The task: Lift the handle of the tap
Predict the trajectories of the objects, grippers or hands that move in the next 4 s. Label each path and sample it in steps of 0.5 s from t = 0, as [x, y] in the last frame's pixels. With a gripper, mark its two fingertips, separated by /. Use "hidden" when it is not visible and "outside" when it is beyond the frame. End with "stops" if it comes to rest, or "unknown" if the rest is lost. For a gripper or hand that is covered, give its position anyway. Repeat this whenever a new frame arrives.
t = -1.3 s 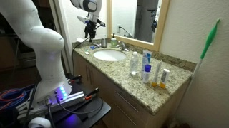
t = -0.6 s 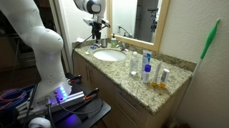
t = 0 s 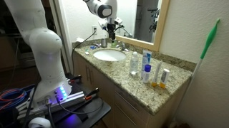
black robot gripper: [110, 38]/[113, 43] [113, 38]/[117, 42] [115, 39]/[121, 42] [116, 39]/[121, 42] [116, 39]/[121, 42] [116, 41]/[120, 44] [117, 43]/[120, 45] [119, 43]/[120, 44] [121, 40]/[122, 41]

